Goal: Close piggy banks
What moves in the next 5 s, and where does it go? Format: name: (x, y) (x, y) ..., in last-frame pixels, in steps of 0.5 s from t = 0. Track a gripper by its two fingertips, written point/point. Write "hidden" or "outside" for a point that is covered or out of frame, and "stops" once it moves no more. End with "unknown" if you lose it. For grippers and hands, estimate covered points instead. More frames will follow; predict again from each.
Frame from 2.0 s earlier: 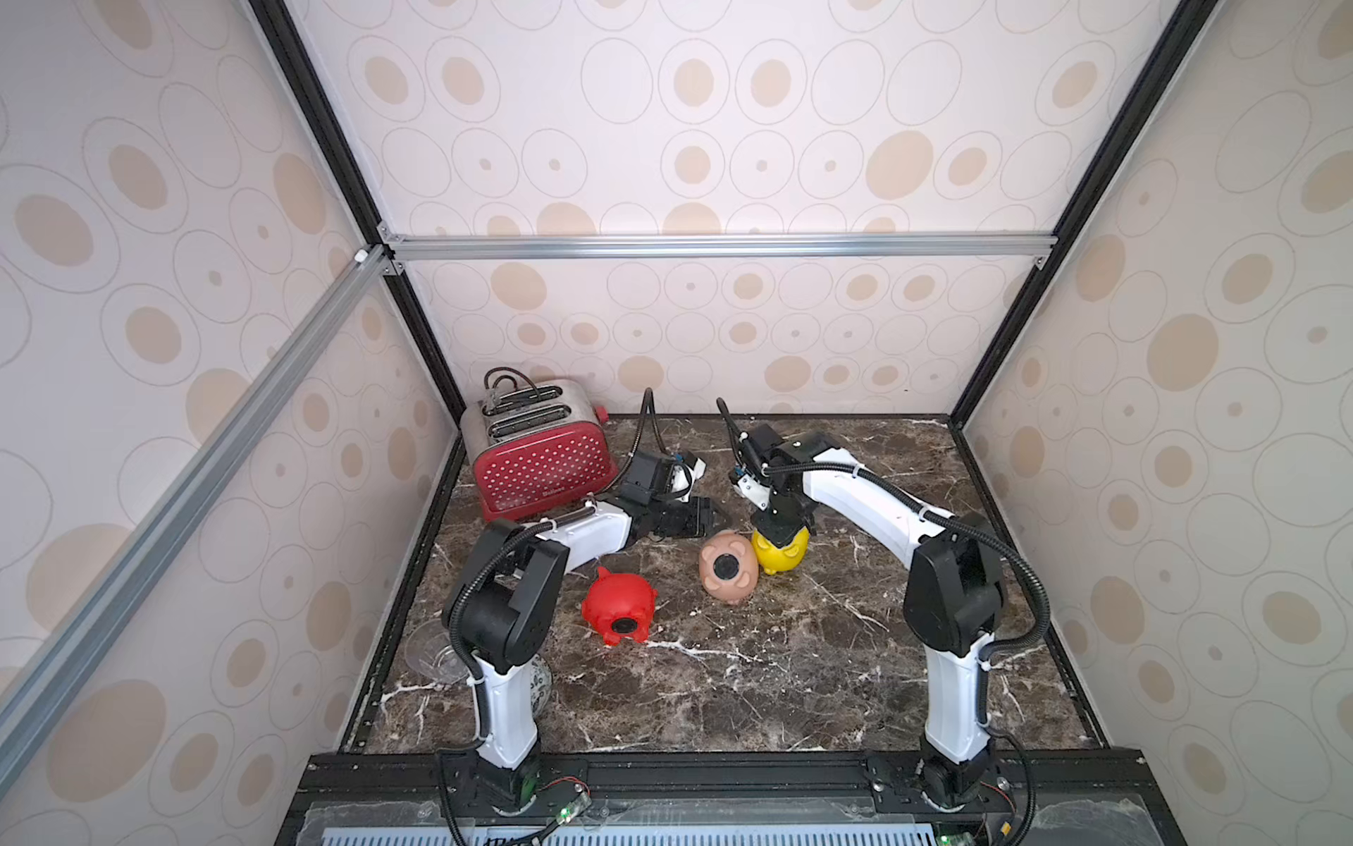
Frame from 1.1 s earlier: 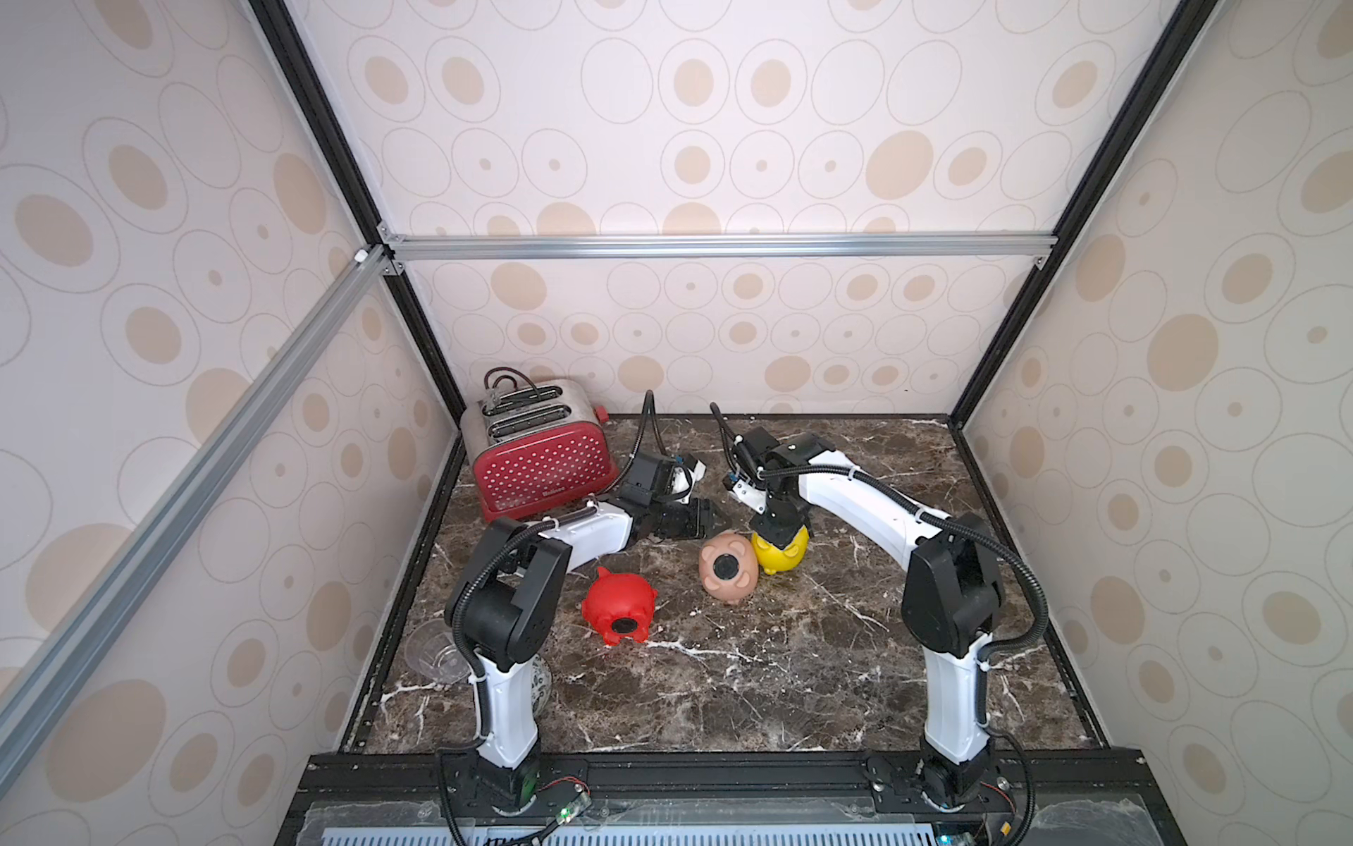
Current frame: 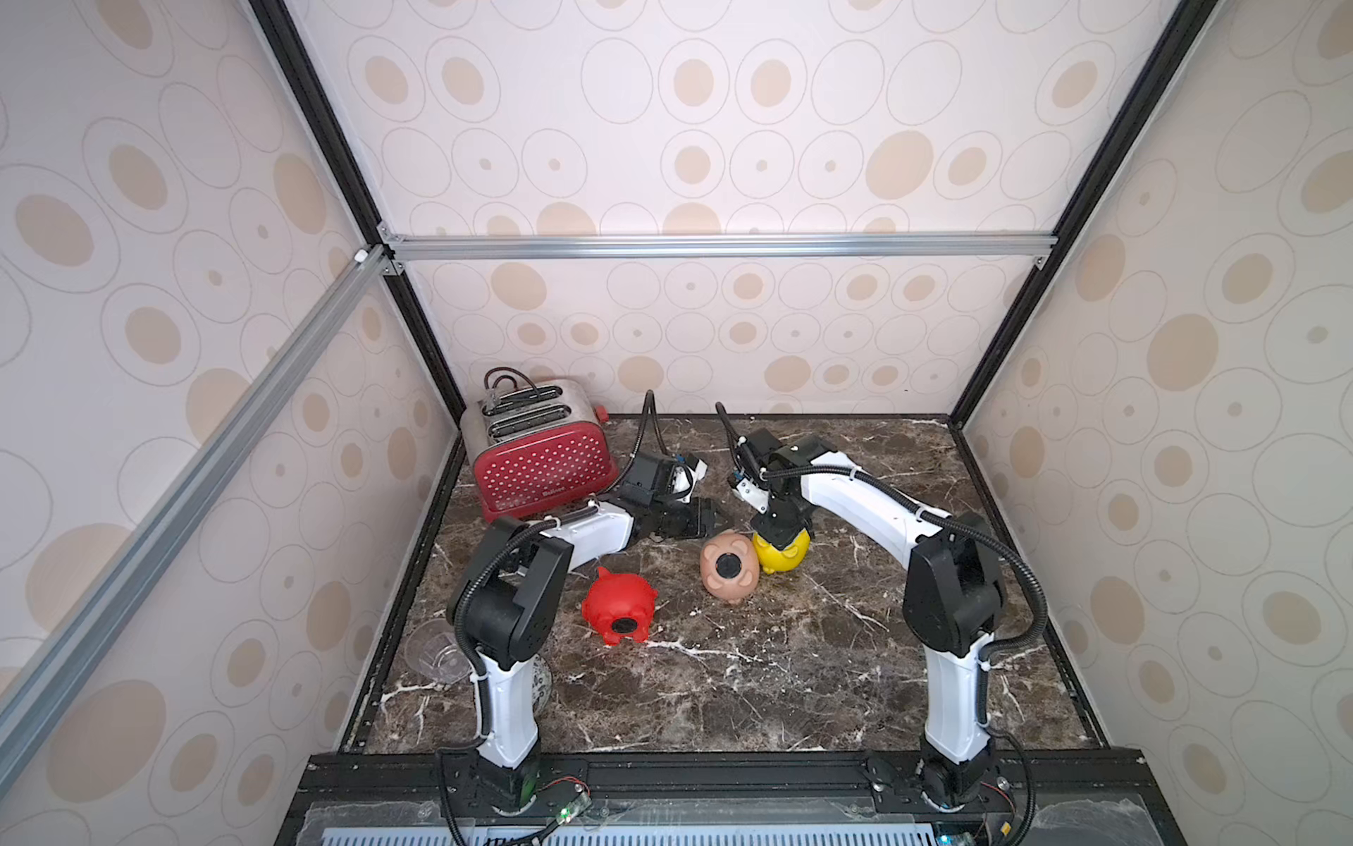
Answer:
robot's left gripper: (712, 523)/(731, 521) (729, 506)/(751, 503) (734, 510)/(759, 503) (744, 519)/(763, 508) (752, 515)/(768, 504) (756, 521)/(772, 510) (759, 515)/(773, 503) (760, 513)/(773, 501) (765, 524)/(775, 513) stops

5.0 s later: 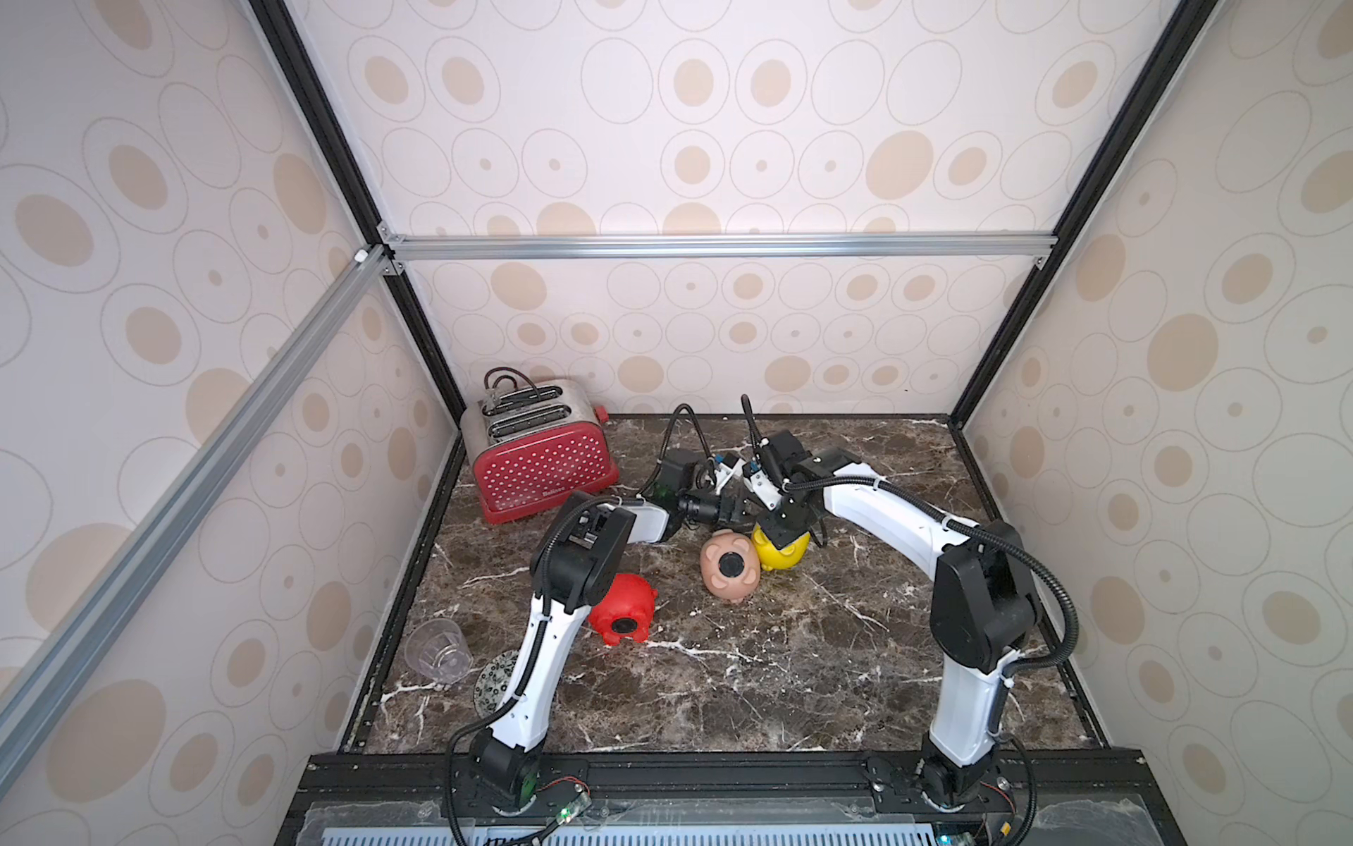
robot's right gripper: (778, 531)/(778, 531) (780, 532)/(780, 532) (780, 532)/(780, 532) (780, 532)/(780, 532) (780, 532)/(780, 532) (784, 533)/(784, 533) (785, 533)/(785, 533) (782, 530)/(782, 530) (781, 529)/(783, 530) (784, 520)/(792, 524) (812, 503)/(833, 508)

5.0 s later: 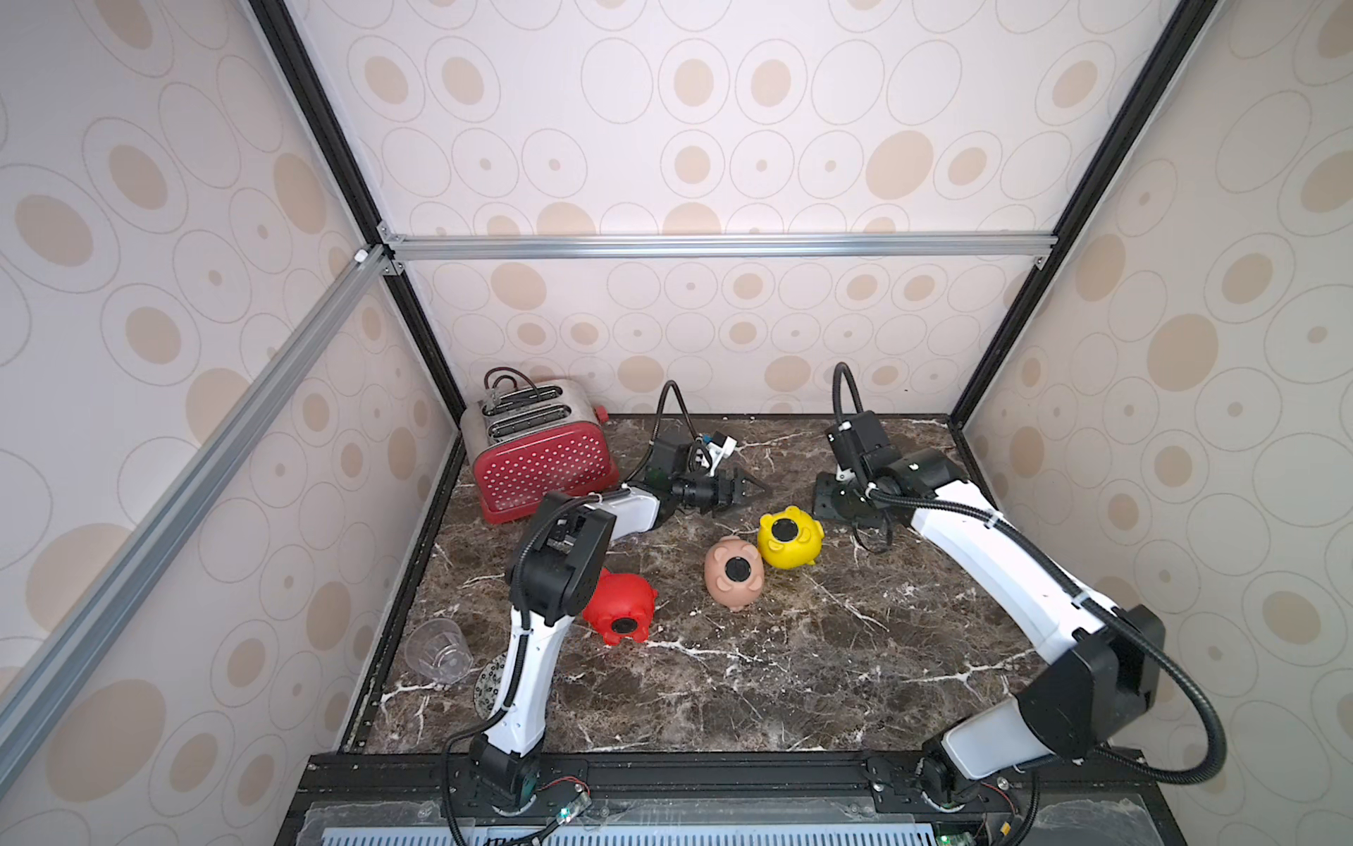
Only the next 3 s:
robot's left gripper: (752, 501)/(770, 491) (677, 490)/(718, 496) (534, 539)/(594, 533) (477, 561)/(535, 549) (493, 545)/(546, 538) (496, 528)/(549, 522) (497, 528)/(550, 522)
robot's right gripper: (814, 503)/(836, 508) (843, 530)/(900, 532) (864, 555)/(923, 557) (886, 561)/(944, 570) (875, 542)/(927, 548) (867, 524)/(919, 528) (866, 525)/(917, 529)

